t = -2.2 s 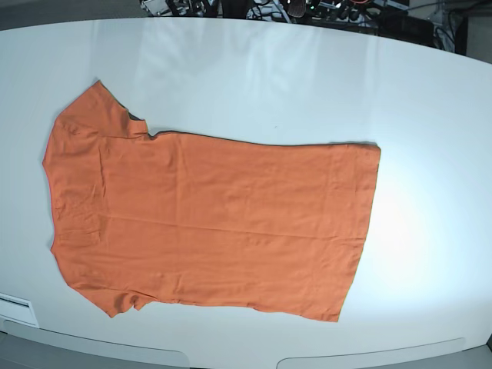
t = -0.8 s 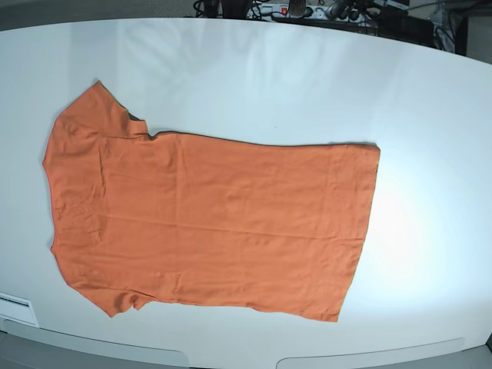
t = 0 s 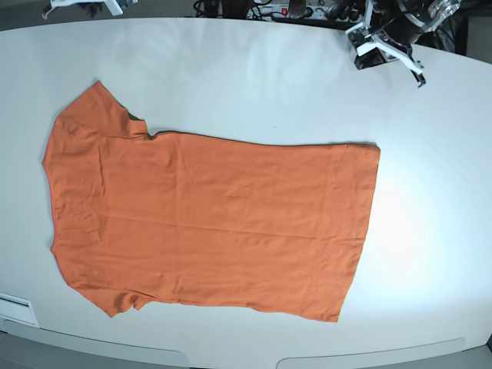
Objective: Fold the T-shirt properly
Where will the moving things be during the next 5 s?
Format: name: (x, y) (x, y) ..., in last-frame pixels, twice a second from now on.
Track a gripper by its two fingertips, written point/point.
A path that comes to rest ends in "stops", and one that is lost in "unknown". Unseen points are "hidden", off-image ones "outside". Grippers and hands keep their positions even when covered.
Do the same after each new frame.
orange T-shirt: (201, 218) (201, 218) (201, 218) (200, 218) (200, 219) (198, 197) (197, 172) (197, 154) (197, 163) (196, 169) (193, 174)
robot's left gripper: (358, 70)/(357, 69) (380, 143)/(375, 115) (355, 160)/(358, 134) (344, 141)/(344, 139) (344, 141)/(344, 140) (358, 116)/(358, 114) (353, 102)/(354, 100) (363, 81)/(364, 80) (353, 124)/(353, 122) (351, 167)/(351, 165) (339, 157)/(339, 155)
robot's right gripper: (95, 22)/(94, 23) (113, 91)/(111, 92) (116, 90)/(114, 91) (120, 87)/(100, 100) (105, 96)/(96, 102) (74, 107)/(72, 108) (60, 44)/(59, 45) (48, 48)/(47, 49) (63, 109)/(62, 110) (48, 138)/(47, 139) (50, 139)/(48, 140)

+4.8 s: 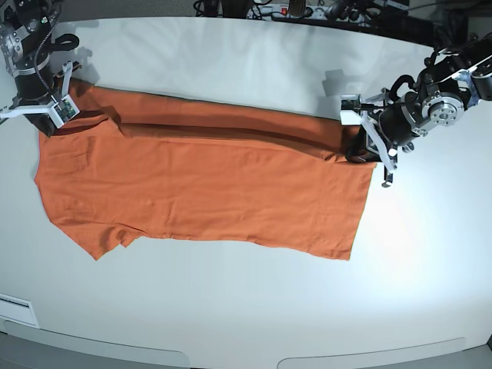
orange T-shirt: (194, 174) (193, 174) (192, 174) (190, 174) (191, 125) (189, 109) (181, 96) stops
robot's left gripper: (346, 162)/(346, 160) (337, 194)/(333, 174) (331, 190)/(331, 189) (294, 154)/(294, 154) (301, 92)/(300, 92) (308, 81)/(308, 80) (301, 106)/(301, 105) (348, 183)/(347, 183) (383, 197)/(359, 188) (364, 193)/(340, 184) (361, 194)/(339, 185)
robot's right gripper: (53, 133)/(52, 134) (61, 150)/(43, 158) (59, 151)/(58, 151) (66, 116)/(65, 116) (66, 74)/(65, 75) (53, 49)/(52, 49) (53, 59)/(52, 60) (33, 97)/(22, 101) stops

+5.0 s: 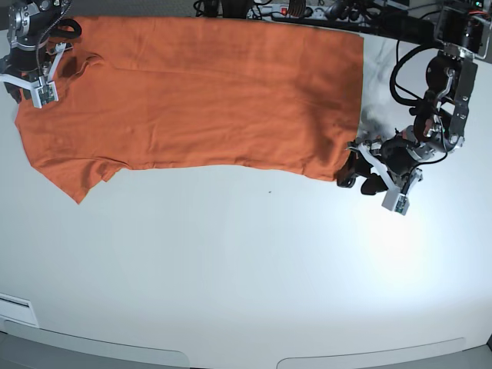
orange T-shirt: (181, 96) (181, 96) (181, 96) (181, 96) (181, 96) (181, 96) (183, 100) (188, 123) (191, 154) (186, 144) (186, 134)
robot's left gripper: (361, 194)/(339, 185) (362, 181)/(341, 174) (336, 166)/(321, 159) (332, 165)/(331, 164) (333, 173)/(332, 172) (333, 173)/(332, 172) (333, 173)/(332, 173) (345, 216)/(344, 215) (334, 227)/(333, 226) (333, 198)/(332, 197) (348, 184)/(347, 183)
robot's right gripper: (31, 96)/(20, 100) (31, 96)/(20, 100) (31, 98)/(21, 102) (46, 153)/(34, 156) (63, 199)/(50, 199) (85, 194)/(76, 192) (84, 189)/(82, 189) (75, 222)/(73, 223) (74, 243)/(72, 244) (84, 194)/(82, 195) (57, 171)/(55, 172)

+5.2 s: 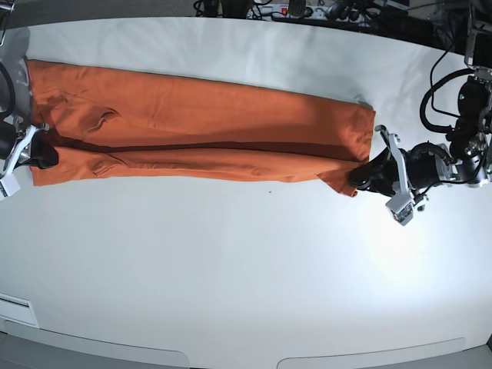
orange T-shirt: (187, 129) (188, 127) (188, 127) (188, 127) (188, 127) (188, 127) (188, 127) (187, 127) (187, 128) (184, 132) (172, 132)
robot's left gripper: (351, 183)/(351, 182) (354, 156)/(354, 155) (367, 169)/(353, 147) (396, 186)/(378, 166) (387, 164)/(368, 151) (411, 165)/(390, 159) (398, 150)/(378, 146) (377, 148)/(358, 145) (343, 141)/(339, 139) (341, 158)/(339, 157) (303, 160)/(301, 159)
robot's right gripper: (59, 167)/(57, 168) (60, 162)/(58, 163) (75, 164)/(62, 171) (87, 154)/(87, 154) (87, 136)/(86, 136) stops

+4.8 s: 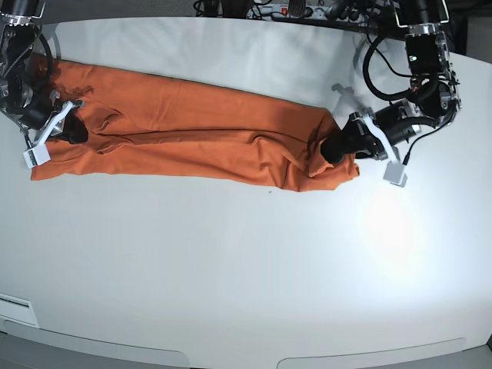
orange T-shirt: (180, 133) (161, 130) (143, 127) (142, 128) (146, 129) (149, 130) (152, 131) (154, 132) (152, 131) (133, 127) (137, 131)
robot's left gripper: (322, 159)/(320, 158) (256, 158)/(255, 157) (194, 154)/(184, 144) (184, 147)/(184, 147) (208, 149)/(208, 149) (228, 148)/(228, 148) (237, 150)/(237, 149) (238, 149)/(237, 149) (238, 149)/(237, 149) (213, 153)/(213, 152) (222, 155)/(219, 152)
robot's right gripper: (88, 136)/(87, 136) (88, 135)/(87, 135) (88, 134)/(87, 134) (88, 133)/(87, 134) (90, 139)/(89, 139) (46, 162)/(31, 164) (39, 124)/(28, 123) (67, 113)/(59, 111) (87, 127)/(80, 125) (61, 126)/(60, 127) (56, 166)/(54, 167)

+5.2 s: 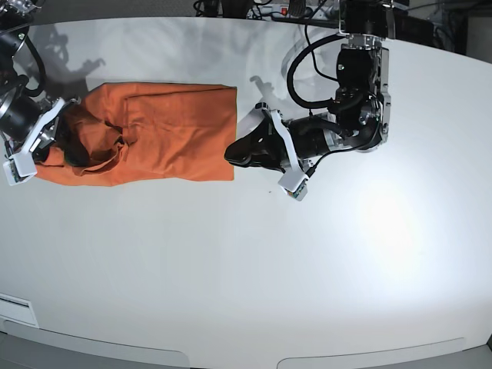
orange T-shirt: (143, 134) (163, 132) (183, 131) (194, 132) (195, 134) (196, 134) (196, 133) (196, 132) (201, 131) (213, 124) (221, 121)
robot's left gripper: (232, 162)/(229, 158) (237, 160)/(234, 157) (237, 158)/(234, 155) (238, 159)/(235, 156) (312, 182)/(308, 179) (322, 180)/(318, 177) stops
robot's right gripper: (89, 165)/(86, 167) (137, 151)/(135, 153) (189, 137)/(187, 140) (257, 114)/(239, 139) (270, 122)/(253, 151) (212, 119)/(191, 148) (193, 100)/(172, 124) (186, 114)/(184, 116) (233, 105)/(231, 107) (298, 65)/(283, 93) (288, 114)/(272, 140)

